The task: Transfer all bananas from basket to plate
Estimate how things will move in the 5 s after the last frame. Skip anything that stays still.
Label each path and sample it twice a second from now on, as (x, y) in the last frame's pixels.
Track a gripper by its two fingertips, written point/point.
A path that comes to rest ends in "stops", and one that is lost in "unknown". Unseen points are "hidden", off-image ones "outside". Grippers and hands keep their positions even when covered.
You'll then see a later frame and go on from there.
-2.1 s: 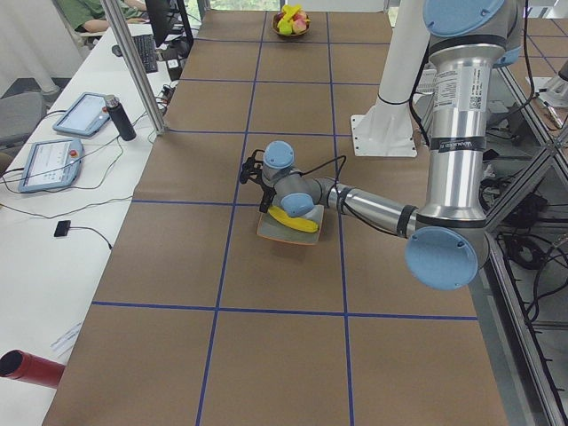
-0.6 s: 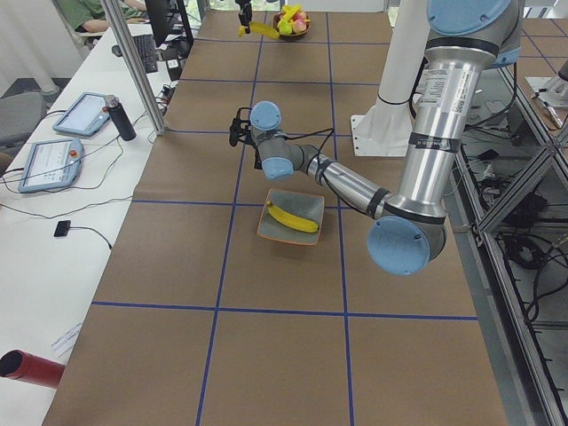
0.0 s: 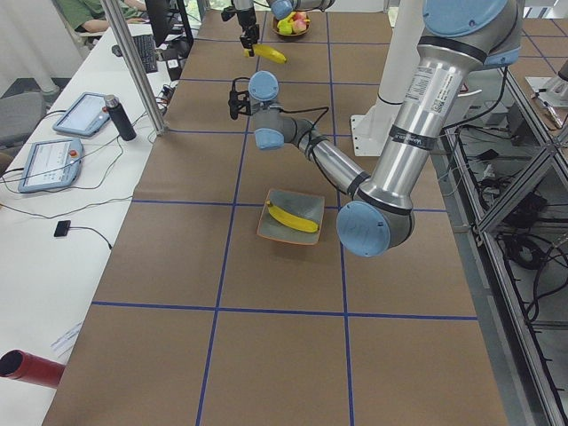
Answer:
yellow banana: (267, 53) (267, 68) (267, 83) (268, 88) (269, 89) (270, 90) stops
robot's left gripper: (262, 129)/(261, 106) (274, 113)/(274, 89) (283, 101)/(284, 78) (282, 98)/(283, 76) (278, 101)/(280, 79) (276, 97)/(278, 76) (274, 99)/(276, 77) (274, 99)/(276, 81) (275, 97)/(276, 84) (275, 100)/(277, 88) (275, 99)/(277, 90)
robot's right gripper: (253, 58)/(257, 54) (246, 76)/(251, 73) (249, 85)/(254, 82) (253, 91)/(259, 88) (255, 92)/(260, 88) (258, 94)/(263, 91) (259, 93)/(264, 90) (259, 93)/(264, 90) (259, 93)/(264, 90) (259, 93)/(264, 89) (258, 89)/(268, 83)

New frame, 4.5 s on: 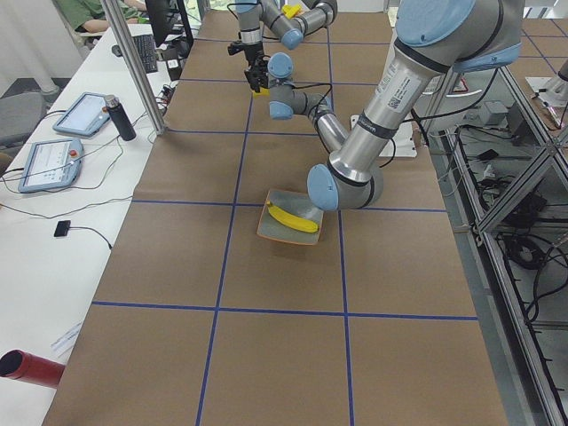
yellow banana: (272, 92) (273, 93) (274, 94) (278, 110) (282, 131) (287, 152) (286, 167) (284, 182) (285, 194) (292, 202) (297, 209)
robot's left gripper: (275, 100)/(277, 89) (275, 99)/(277, 90) (273, 99)/(275, 90) (274, 104)/(272, 94) (288, 120)/(282, 111) (292, 154)/(284, 147) (291, 185)/(282, 179) (292, 193)/(283, 188) (289, 193)/(280, 188) (295, 198)/(275, 187) (296, 199)/(277, 188)
robot's right gripper: (259, 93)/(264, 89) (258, 89)/(268, 83) (251, 77)/(263, 72) (244, 68)/(257, 64) stops

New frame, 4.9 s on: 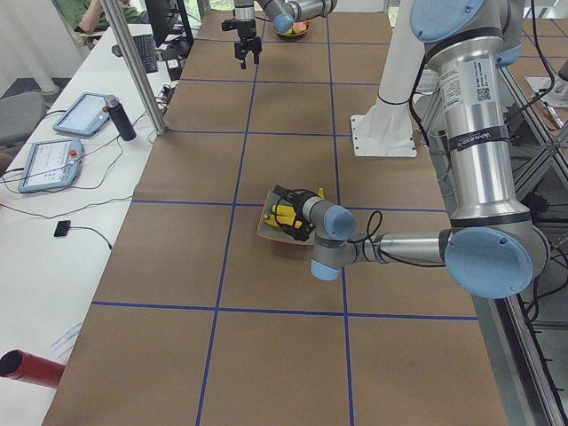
robot's left gripper: (296, 200)/(277, 188) (294, 194)/(274, 182) (268, 184)/(252, 166) (243, 180)/(235, 155) (235, 163)/(228, 138) (234, 158)/(227, 133) stops
robot's right gripper: (245, 70)/(257, 65) (243, 67)/(255, 62) (240, 56)/(249, 52) (243, 42)/(248, 36) (261, 23)/(259, 14) (278, 3)/outside (294, 5)/outside (300, 8)/(294, 1) (301, 11)/(295, 4) (301, 13)/(296, 7) (300, 13)/(297, 9)

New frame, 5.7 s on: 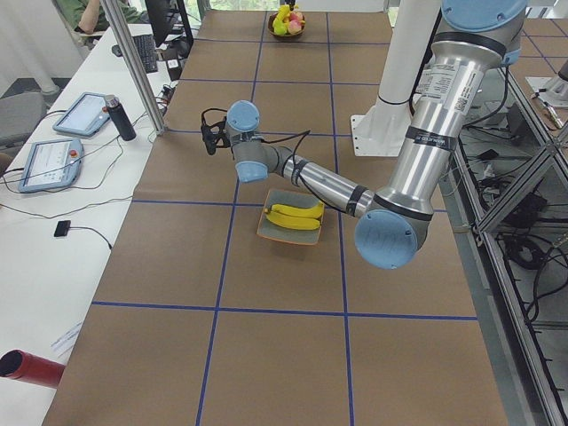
yellow banana: (282, 14) (278, 8) hidden hidden hidden (256, 31) (255, 37) (255, 46) (261, 46) (268, 44) (268, 42)
robot's left gripper: (236, 158)/(229, 134) (236, 161)/(229, 137) (234, 165)/(228, 141) (235, 166)/(229, 142) (238, 164)/(231, 140) (240, 158)/(233, 135) (240, 132)/(233, 109) (249, 120)/(241, 97) (263, 97)/(253, 74) (266, 66)/(255, 43) (271, 58)/(260, 36)
robot's right gripper: (294, 11)/(291, 7) (289, 3)/outside outside outside outside (262, 21)/(263, 18) (263, 42)/(263, 41) (263, 45)/(264, 47) (270, 44)/(271, 49) (277, 40)/(278, 47) (277, 35)/(278, 42)

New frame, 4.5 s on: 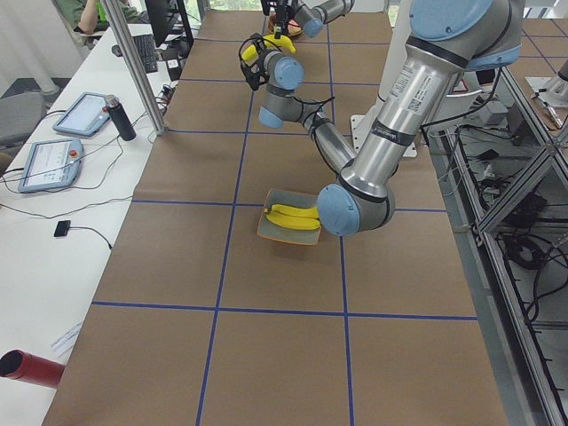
yellow banana: (268, 44) (268, 42) (268, 40) (268, 39) (269, 38) (270, 38) (270, 38) (269, 40) (265, 52) (262, 63) (266, 95)
robot's left gripper: (266, 66)/(255, 42) (272, 58)/(260, 36) (275, 55)/(264, 34) (270, 53)/(258, 33) (267, 52)/(256, 32) (266, 49)/(256, 31) (263, 44)/(258, 35) (263, 45)/(258, 36) (261, 48)/(256, 38) (254, 68)/(250, 59) (256, 106)/(253, 95)
robot's right gripper: (277, 40)/(279, 46) (277, 35)/(278, 42) (277, 34)/(278, 42) (278, 32)/(280, 40) (279, 33)/(281, 40) (279, 33)/(281, 40) (280, 32)/(281, 40) (280, 25)/(284, 43) (280, 20)/(284, 38) (261, 12)/(263, 24) (254, 16)/(253, 17)

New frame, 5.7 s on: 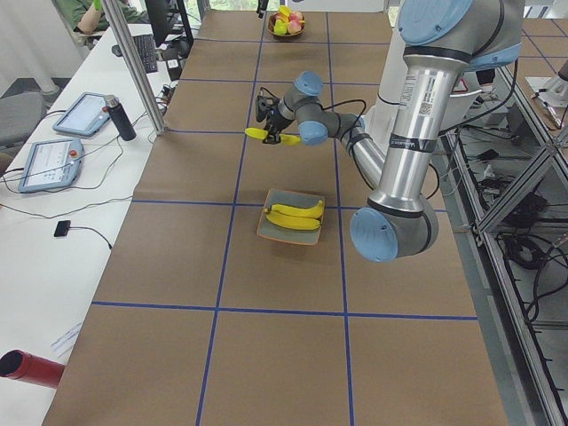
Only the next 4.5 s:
yellow banana: (272, 137) (276, 156) (280, 175) (284, 191) (288, 194) (292, 197) (292, 199) stops
robot's left gripper: (265, 146)/(265, 137) (270, 182)/(271, 173) (271, 195)/(271, 187) (277, 197)/(277, 189) (283, 200)/(283, 191) (284, 203)/(284, 194) (285, 203)/(285, 193) (286, 201)/(286, 183) (285, 188)/(286, 170) (279, 182)/(281, 164)
robot's right gripper: (262, 18)/(260, 14) (267, 21)/(265, 14) (269, 22)/(267, 15) (269, 22)/(267, 15) (269, 22)/(267, 15) (270, 22)/(267, 15) (270, 22)/(268, 15) (270, 22)/(268, 16) (273, 20)/(271, 12) (281, 12)/(277, 4)

